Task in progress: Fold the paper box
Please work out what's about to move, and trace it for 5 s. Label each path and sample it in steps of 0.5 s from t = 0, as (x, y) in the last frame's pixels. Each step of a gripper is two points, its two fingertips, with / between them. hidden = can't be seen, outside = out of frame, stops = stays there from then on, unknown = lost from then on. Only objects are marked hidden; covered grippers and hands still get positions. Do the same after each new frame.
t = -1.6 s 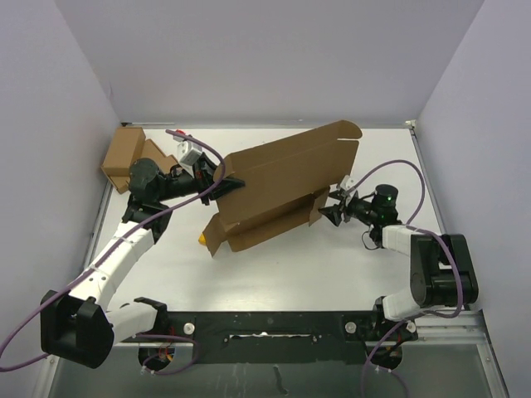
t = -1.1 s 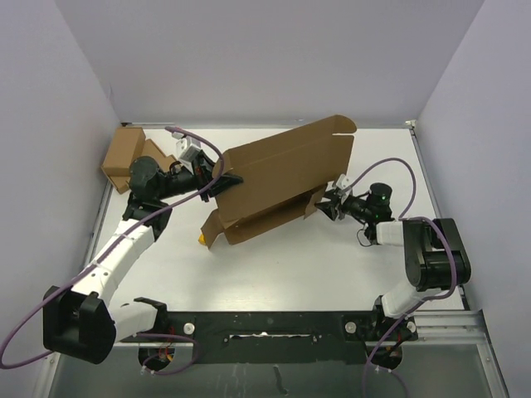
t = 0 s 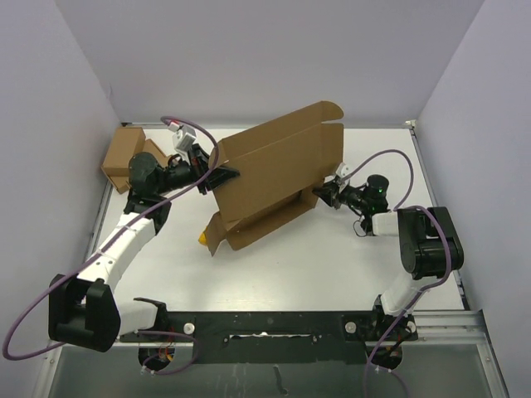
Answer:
brown cardboard box with lid flap: (275, 174) (278, 188) (282, 202) (283, 211) (282, 216) (284, 216) (283, 214) (283, 213) (284, 211) (285, 206) (287, 197)
robot's left gripper: (239, 171)/(240, 172) (233, 158)/(234, 158) (236, 179)/(237, 179) (238, 184)/(239, 183) (238, 187)/(239, 187) (238, 188)/(239, 188) (238, 188)/(239, 188) (239, 186)/(240, 186) (240, 187)/(241, 187) (240, 180)/(241, 180) (251, 166)/(251, 167)
robot's right gripper: (313, 189)/(314, 187) (321, 179)/(322, 177) (337, 205)/(338, 203) (333, 210)/(334, 209) (331, 221)/(334, 217) (336, 219)/(337, 218) (335, 221)/(340, 215) (332, 217)/(337, 211) (332, 214)/(333, 213) (327, 212)/(339, 200) (323, 212)/(331, 193)

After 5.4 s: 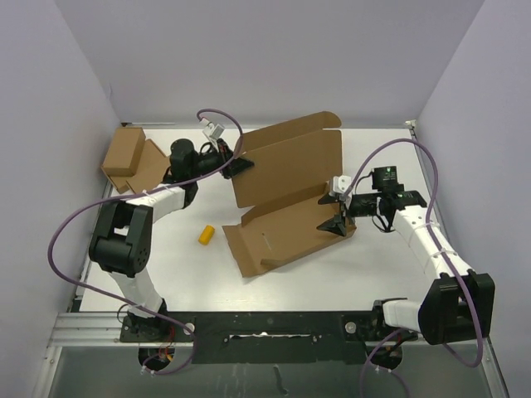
brown cardboard box with lid flap: (288, 195) (290, 198) (290, 210) (290, 210) (288, 217) (288, 218) (287, 216) (286, 215) (285, 210) (285, 209) (286, 214)
robot's left gripper: (253, 162)/(254, 163) (230, 156)/(237, 158) (198, 166)/(210, 167) (196, 203)/(205, 201) (214, 226)/(219, 224) (234, 232)/(235, 232) (243, 234)/(245, 234) (260, 228)/(262, 228) (261, 214)/(262, 215) (265, 214)/(267, 214) (266, 248)/(267, 249)
robot's right gripper: (317, 226)/(318, 203) (319, 227)/(321, 204) (334, 209)/(346, 196) (337, 208)/(349, 201) (338, 210)/(341, 208) stops

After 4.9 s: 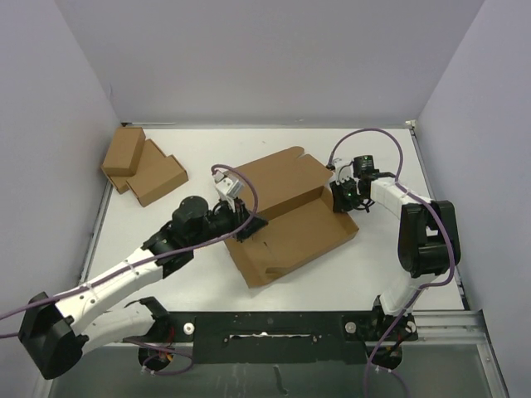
brown cardboard box with lid flap: (286, 214) (285, 215) (285, 216) (284, 220) (286, 216) (288, 214) (289, 213) (291, 209) stops
robot's left gripper: (266, 220)/(268, 221) (267, 281)/(268, 282) (282, 265)/(283, 266) (300, 269)/(301, 270) (284, 252)/(288, 255) (238, 250)/(251, 253) (221, 257)/(237, 255) (238, 249)/(239, 249) (251, 235)/(253, 234) (262, 226)/(266, 226) (258, 229)/(270, 229)

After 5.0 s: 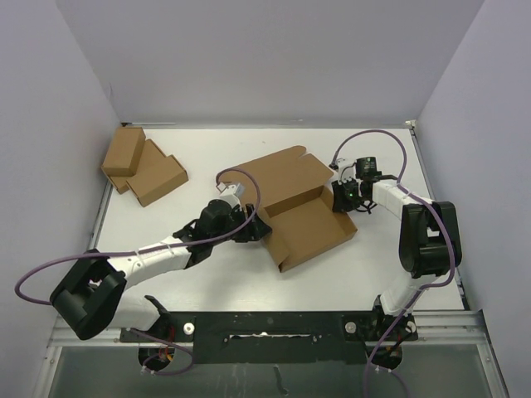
brown cardboard box with lid flap: (291, 206) (290, 206) (289, 207) (287, 207) (286, 208) (280, 210) stops
robot's left gripper: (258, 229)/(270, 229) (256, 234)/(270, 233) (259, 240)/(277, 235) (260, 245)/(274, 240) (263, 245)/(270, 243) (254, 250)/(270, 246) (248, 246)/(274, 239) (249, 247)/(272, 239) (251, 247)/(271, 239) (251, 243)/(269, 236) (239, 251)/(257, 242)
robot's right gripper: (334, 210)/(335, 209) (333, 210)/(335, 209) (333, 210)/(335, 210) (332, 210)/(334, 210) (332, 210)/(334, 210) (326, 212)/(328, 211) stops

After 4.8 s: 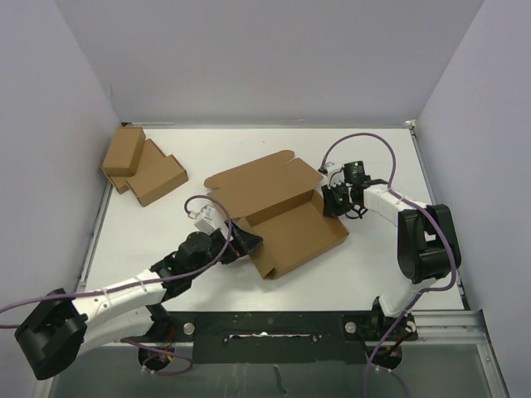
robot's left gripper: (244, 246)/(262, 238) (232, 256)/(249, 247) (223, 262)/(225, 261) (234, 262)/(246, 256) (245, 247)/(256, 244) (247, 243)/(260, 238) (252, 243)/(264, 238) (252, 245)/(267, 237) (253, 250)/(266, 244) (255, 251)/(264, 247) (249, 260)/(261, 257)

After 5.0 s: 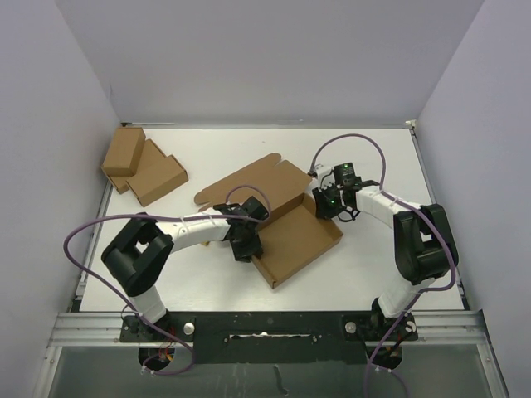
brown cardboard box with lid flap: (270, 216) (271, 213) (274, 207) stops
small yellow cylinder: (207, 235) (207, 235) (207, 235) (207, 235) (207, 235) (207, 235) (207, 235) (207, 235) (233, 209) (272, 221) (280, 227)
robot's left gripper: (250, 261)/(258, 257) (245, 253)/(247, 252) (235, 228)/(248, 229) (231, 234)/(251, 236) (217, 224)/(239, 226) (187, 221)/(210, 229) (200, 231)/(213, 237) (204, 237)/(210, 239) (226, 213)/(232, 216) (268, 224)/(275, 228) (274, 221)/(285, 229)
robot's right gripper: (317, 216)/(319, 214) (313, 219)/(318, 216) (306, 218)/(318, 211) (303, 220)/(322, 210) (317, 215)/(335, 202) (322, 200)/(337, 179) (327, 208)/(340, 190) (328, 207)/(341, 189) (329, 207)/(342, 191) stops

